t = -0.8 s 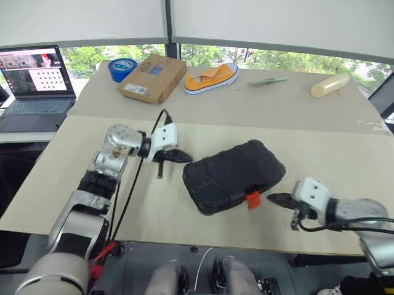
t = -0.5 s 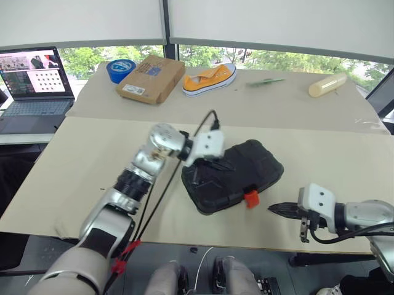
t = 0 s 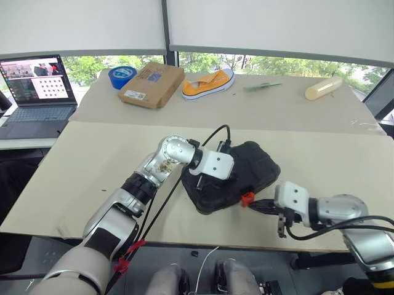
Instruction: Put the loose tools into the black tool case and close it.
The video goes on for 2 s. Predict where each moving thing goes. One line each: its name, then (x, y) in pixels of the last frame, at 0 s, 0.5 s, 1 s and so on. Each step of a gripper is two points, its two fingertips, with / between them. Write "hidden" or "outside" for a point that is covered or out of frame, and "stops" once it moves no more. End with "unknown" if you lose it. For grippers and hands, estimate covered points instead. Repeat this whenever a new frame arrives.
black tool case with red latch: (230, 177) (228, 175) (226, 172) stops
left gripper: (238, 176)/(236, 179) (237, 176)/(236, 178) (238, 176)/(236, 178) (197, 173)/(196, 187) (154, 175)/(155, 202)
right gripper: (249, 205)/(248, 206) (244, 199)/(243, 201) (246, 183)/(245, 185) (271, 179)/(268, 193) (293, 176)/(288, 204)

